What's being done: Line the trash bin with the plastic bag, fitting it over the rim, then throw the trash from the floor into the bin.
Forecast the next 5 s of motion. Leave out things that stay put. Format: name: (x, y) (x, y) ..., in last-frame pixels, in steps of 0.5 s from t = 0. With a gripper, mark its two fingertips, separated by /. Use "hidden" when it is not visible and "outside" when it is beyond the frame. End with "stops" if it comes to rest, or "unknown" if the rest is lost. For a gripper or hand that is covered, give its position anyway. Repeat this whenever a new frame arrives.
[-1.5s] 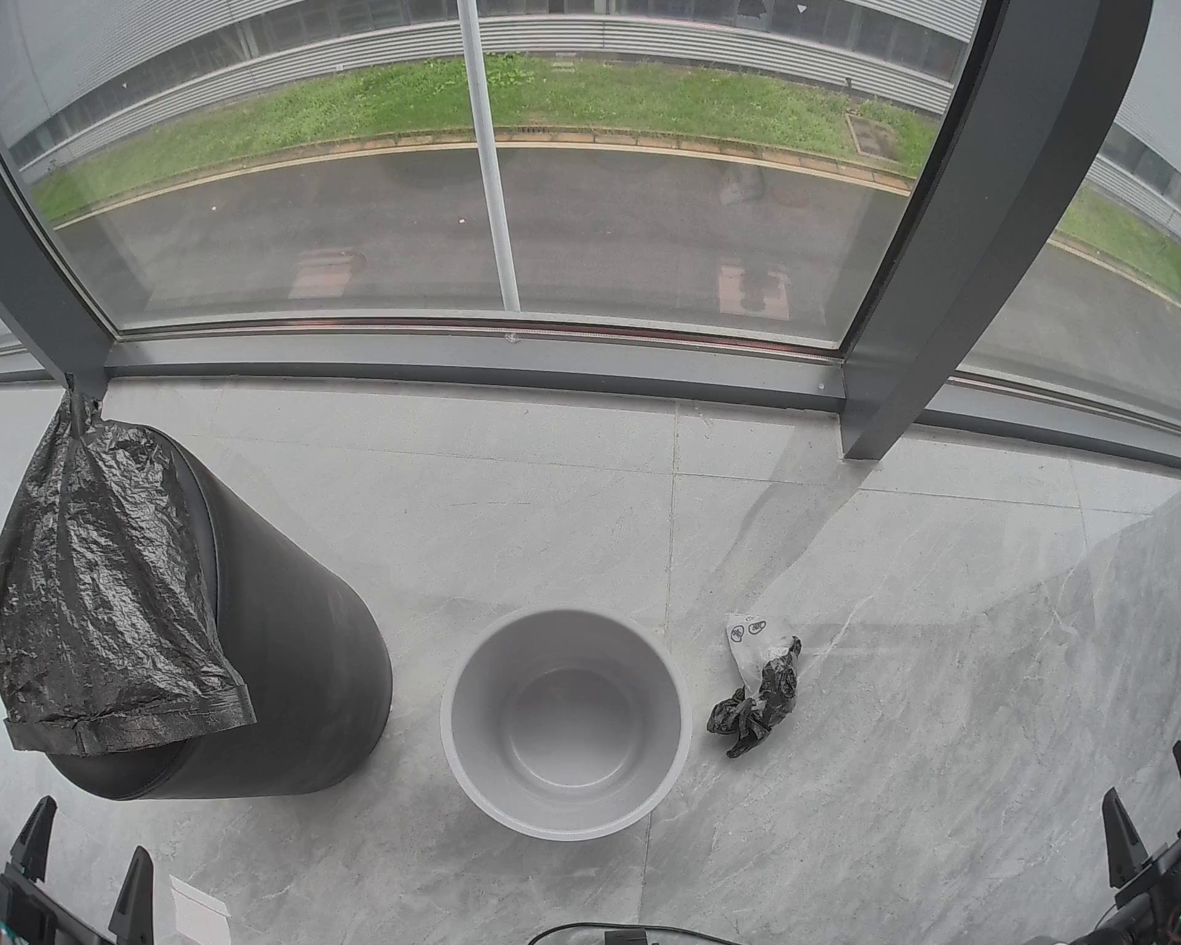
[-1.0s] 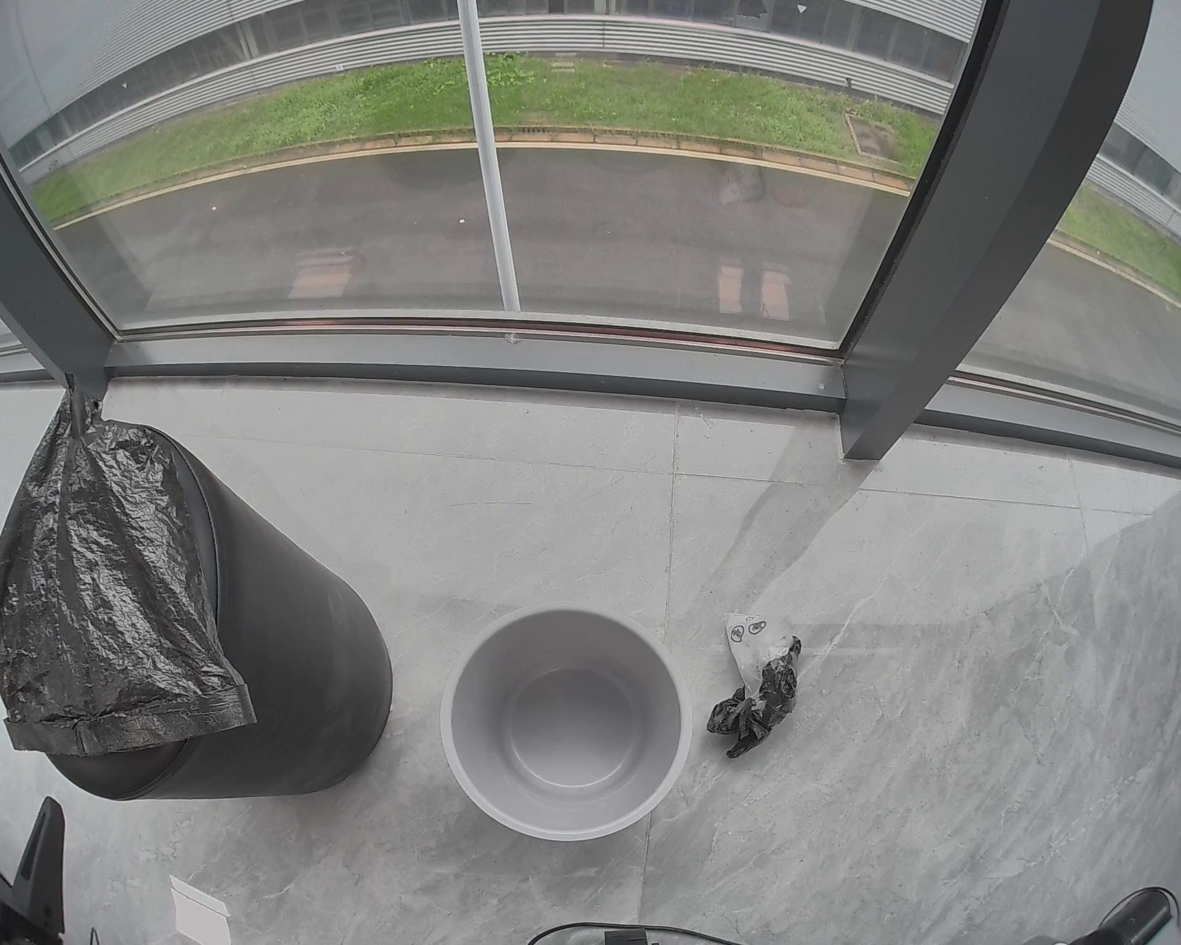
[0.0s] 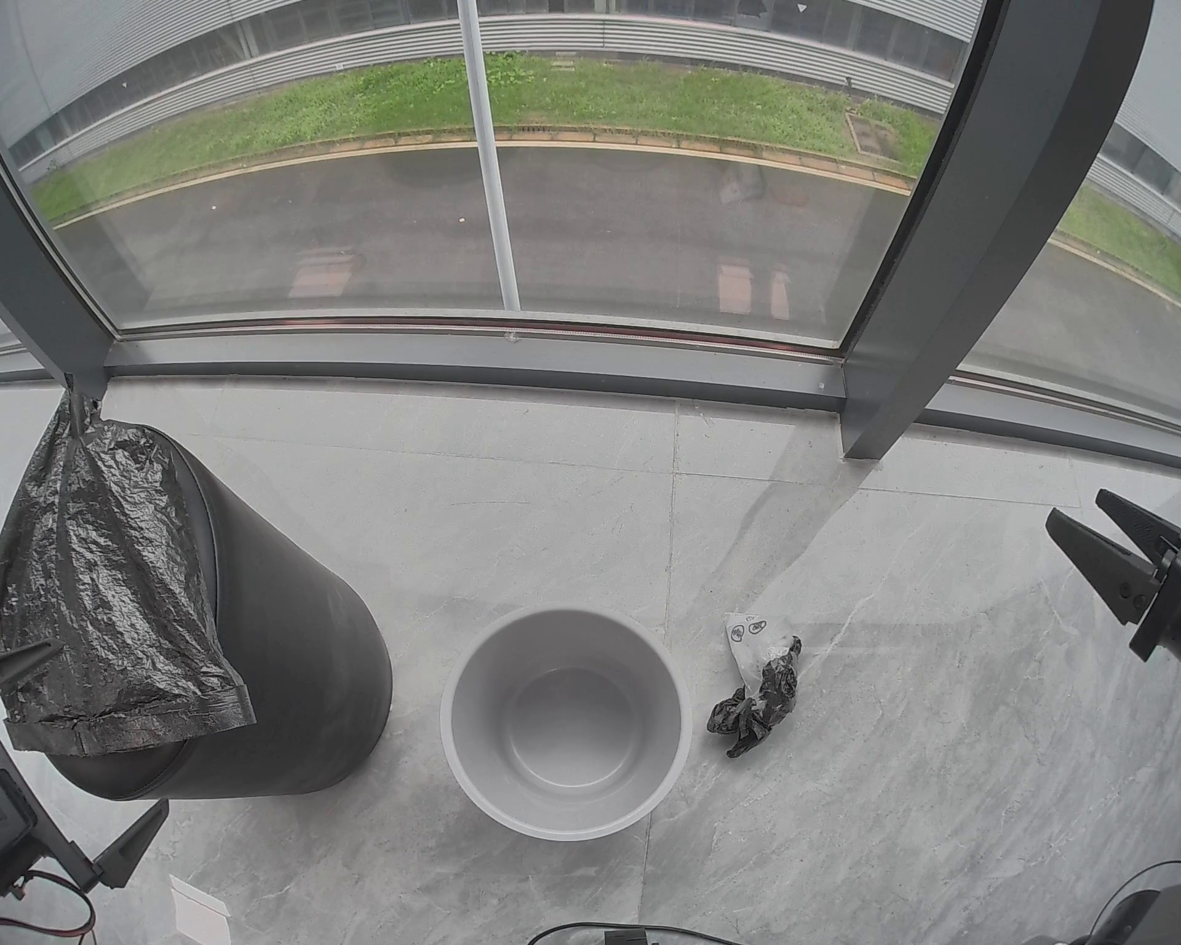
black plastic bag: (111, 594) (111, 594) (111, 594) (111, 594) (111, 594) (110, 592) (107, 584) (102, 572) (94, 553) (107, 547) (172, 508)
robot's left gripper: (69, 651)/(165, 799) (125, 647)/(204, 788) (156, 641)/(229, 777) (162, 620)/(236, 743) (147, 605)/(228, 721) (140, 596)/(224, 710) (141, 588)/(224, 700) (187, 635)/(191, 640) (182, 537)/(187, 541) (197, 394)/(201, 393) (282, 350)/(285, 346)
robot's right gripper: (1059, 516)/(1103, 498) (1019, 537)/(1074, 521) (1001, 553)/(1059, 537) (1007, 546)/(1065, 533) (1008, 546)/(1066, 533) (1010, 545)/(1068, 532) (1010, 546)/(1068, 532) (1010, 546)/(1068, 532) (1011, 545)/(1069, 532) (1008, 550)/(1066, 536) (1002, 562)/(1061, 544)

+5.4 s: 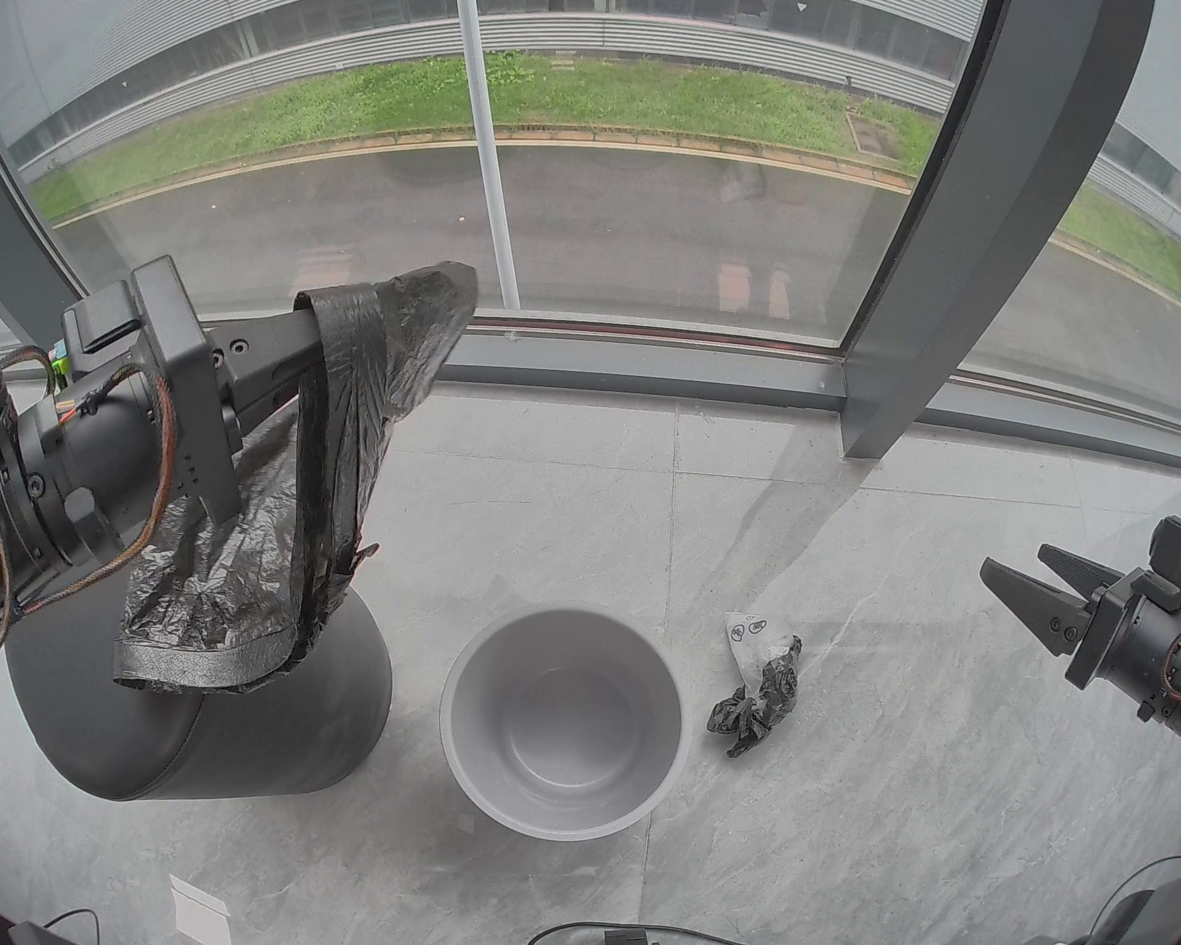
black plastic bag: (292, 484) (326, 405) (403, 344) (503, 331) (543, 310) (531, 320) (517, 343) (500, 365) (497, 361) (498, 397) (503, 458)
robot's left gripper: (383, 333)/(384, 326) (336, 266)/(335, 258) (374, 157)/(375, 147) (481, 153)/(483, 144) (504, 164)/(506, 155) (491, 159)/(492, 150) (480, 196)/(481, 185) (475, 242)/(476, 230) (477, 248)/(477, 236) (475, 295)/(475, 283) (463, 355)/(463, 346)
robot's right gripper: (992, 565)/(1045, 552) (975, 591)/(1026, 568) (824, 558)/(904, 517) (635, 603)/(747, 546) (580, 623)/(697, 571) (535, 632)/(652, 587) (537, 623)/(655, 583) (530, 609)/(647, 569) (580, 600)/(585, 598) (598, 624)/(603, 622) (600, 650)/(605, 648)

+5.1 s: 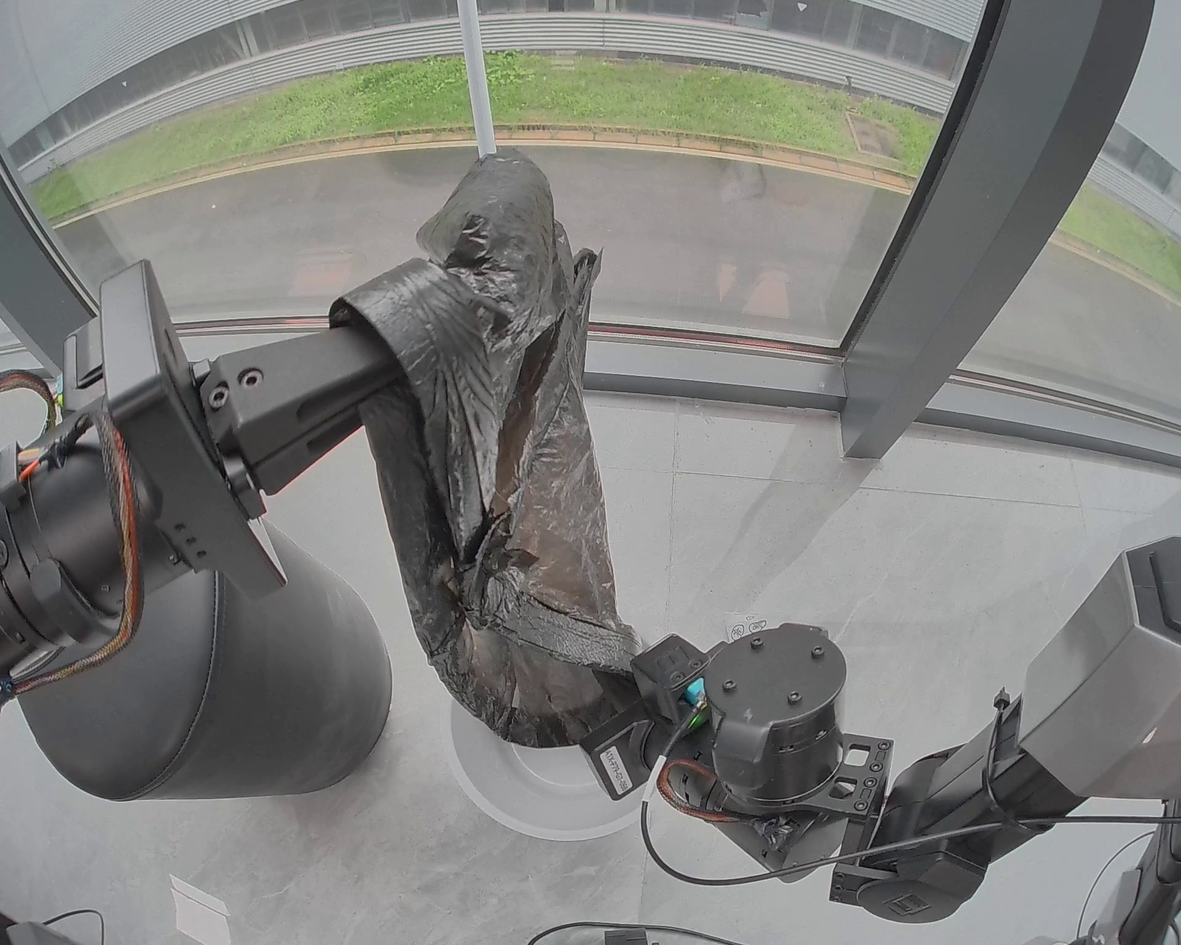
black plastic bag: (504, 467) (510, 544) (544, 611) (609, 666) (642, 742) (605, 755) (565, 764) (535, 772) (519, 777) stops
robot's left gripper: (460, 357)/(461, 348) (459, 377)/(459, 369) (485, 450)/(485, 443) (523, 536)/(524, 531) (514, 671)/(516, 671) (467, 700)/(469, 702) (437, 705)/(439, 706) (413, 718)/(415, 719) (406, 723)/(408, 723) (406, 722)/(409, 722) (399, 705)/(402, 705)
robot's right gripper: (598, 662)/(603, 659) (622, 775)/(626, 771) (653, 776)/(656, 771) (719, 854)/(721, 848) (763, 940)/(762, 933) (723, 912)/(722, 906) (678, 929)/(678, 923) outside outside outside outside

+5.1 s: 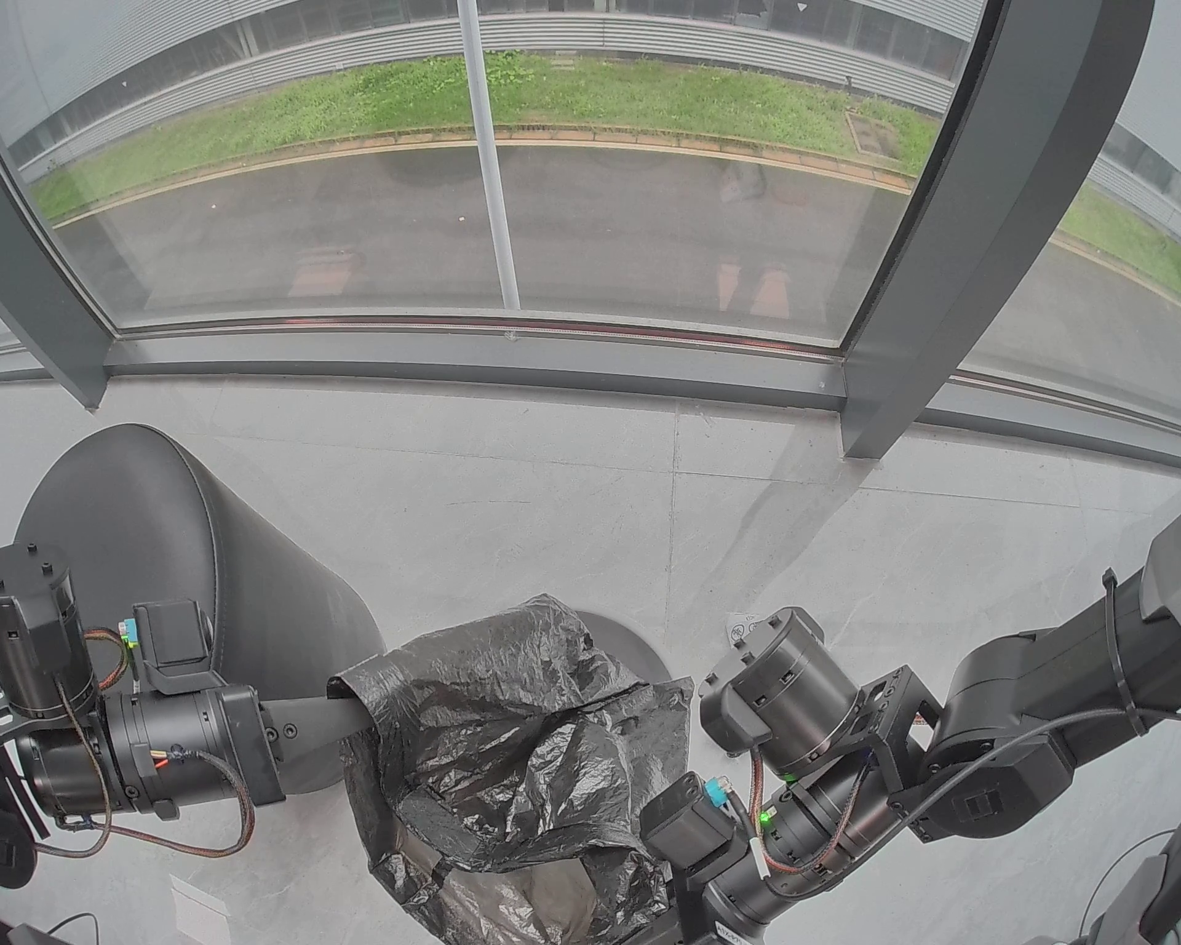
black plastic bag: (513, 781) (496, 774) (479, 767) (480, 760) (519, 756) (553, 745) (573, 735) stops
robot's left gripper: (392, 711)/(395, 711) (362, 719)/(365, 720) (356, 708)/(359, 708) (362, 710)/(365, 711) (409, 704)/(412, 704) (448, 699)/(451, 699) (477, 696)/(480, 696) (487, 690)/(490, 689) (496, 698)/(499, 697) stops
robot's right gripper: outside outside (551, 909)/(552, 905) (580, 876)/(581, 873) (625, 836)/(626, 832) (647, 803)/(648, 800) (660, 778)/(662, 775) (659, 772)/(661, 770) (660, 767)/(663, 765) (662, 769)/(664, 766) (632, 790)/(685, 735)

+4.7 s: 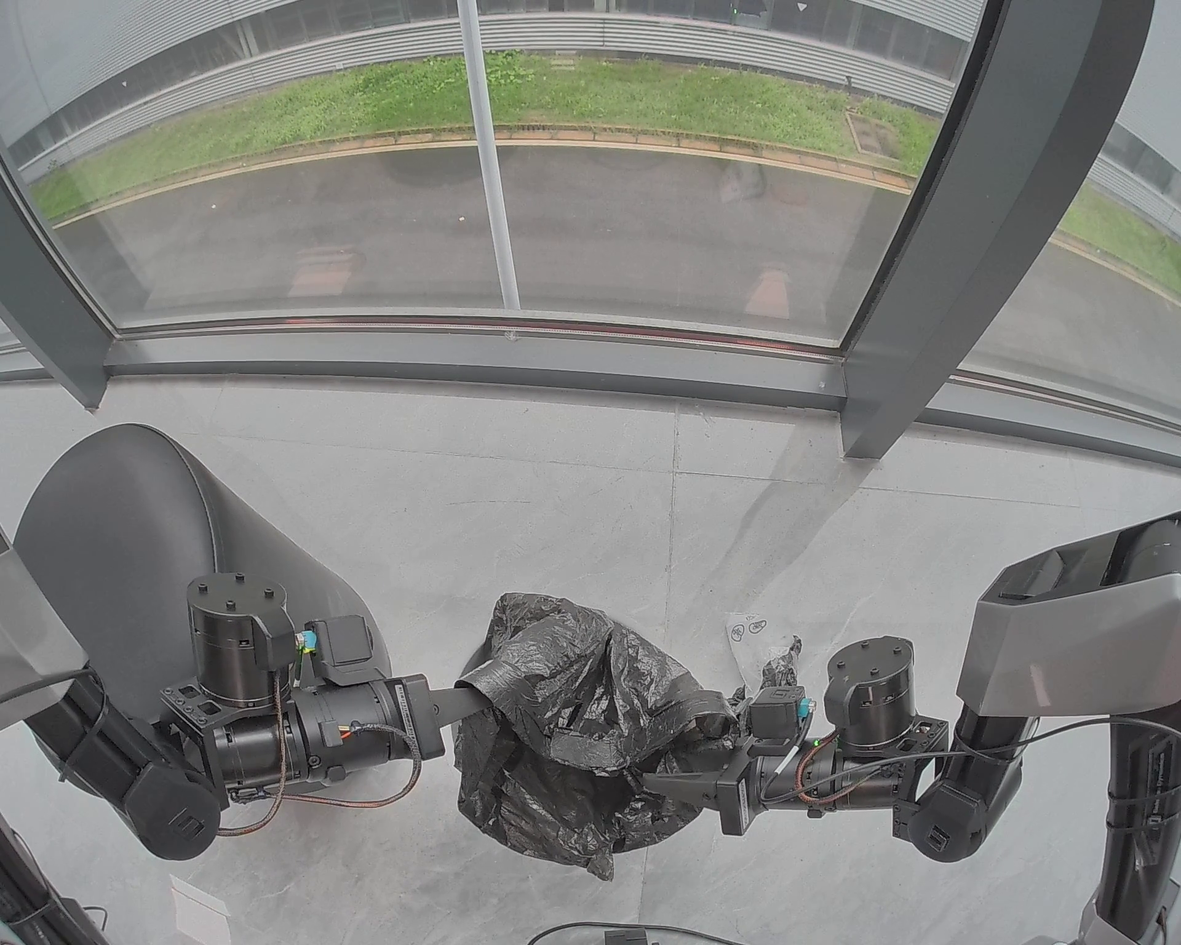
black plastic bag: (583, 735) (579, 727) (579, 727) (578, 727) (574, 725) (567, 724) (560, 723) stops
robot's left gripper: (496, 700)/(499, 700) (495, 697)/(498, 696) (493, 692)/(496, 692) (491, 691)/(494, 691) (483, 682)/(486, 681) (470, 661)/(473, 660) (470, 656)/(473, 655) (469, 655)/(473, 655) (469, 655)/(472, 655) (469, 662)/(472, 662) (451, 677)/(455, 678)
robot's right gripper: (652, 779)/(673, 758) (634, 795)/(687, 738) (654, 795)/(716, 738) (682, 734)/(759, 681) (632, 724)/(713, 653) (592, 752)/(673, 670) (582, 779)/(658, 699) (572, 747)/(647, 669) (590, 718)/(609, 698) (599, 697)/(603, 693) (607, 671)/(611, 667)

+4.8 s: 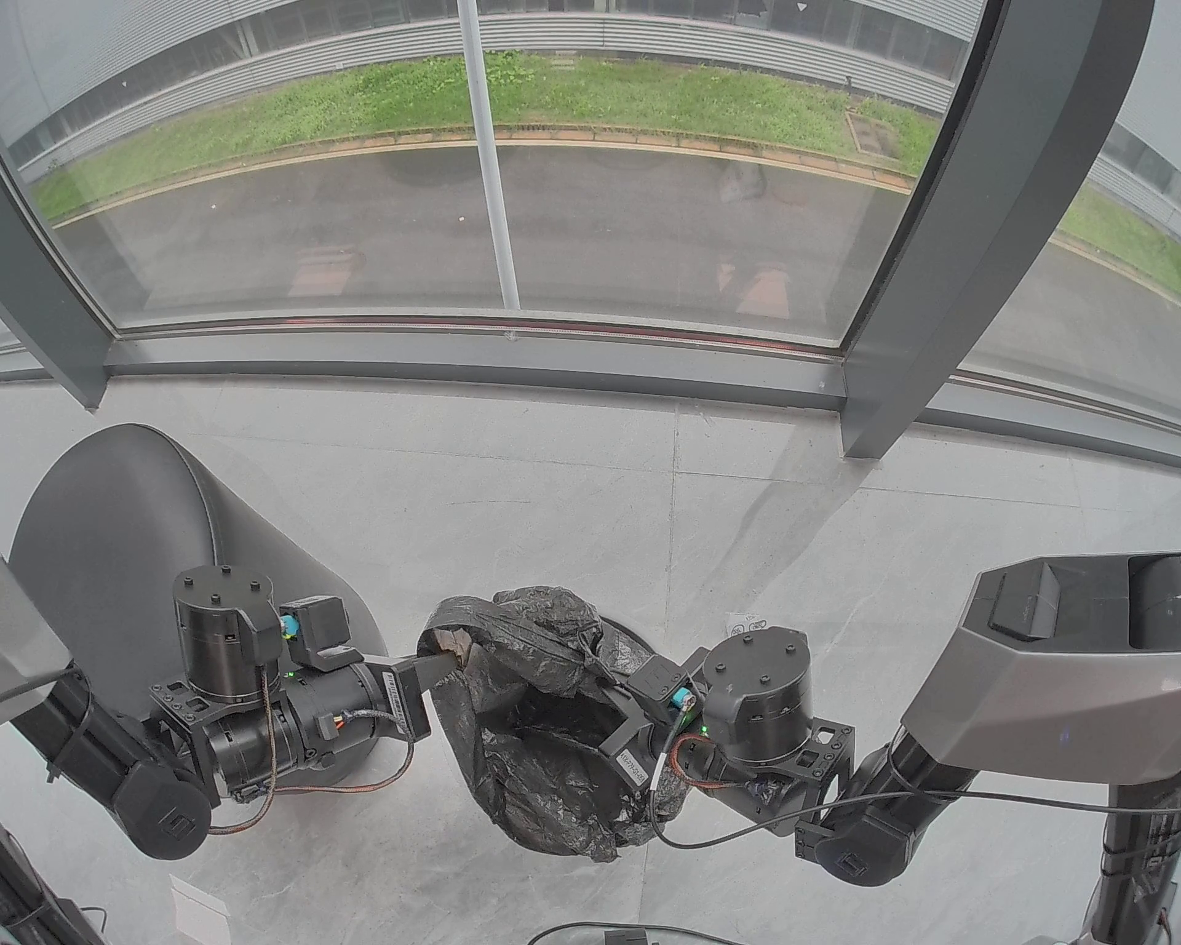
robot's left gripper: (453, 665)/(457, 665) (441, 679)/(444, 680) (415, 682)/(418, 683) (399, 681)/(403, 682) (398, 653)/(402, 655) (397, 645)/(401, 646) (407, 652)/(411, 654) (416, 650)/(420, 652) (373, 635)/(464, 674) (350, 626)/(441, 659) (338, 622)/(427, 652)
robot's right gripper: (602, 679)/(607, 675) (616, 661)/(620, 657) (620, 666)/(624, 662) (619, 668)/(624, 664) (615, 663)/(619, 659) (613, 661)/(618, 658) (614, 661)/(618, 658) (614, 662)/(619, 658) (614, 661)/(619, 657) (618, 654)/(623, 650) (636, 641)/(640, 638)

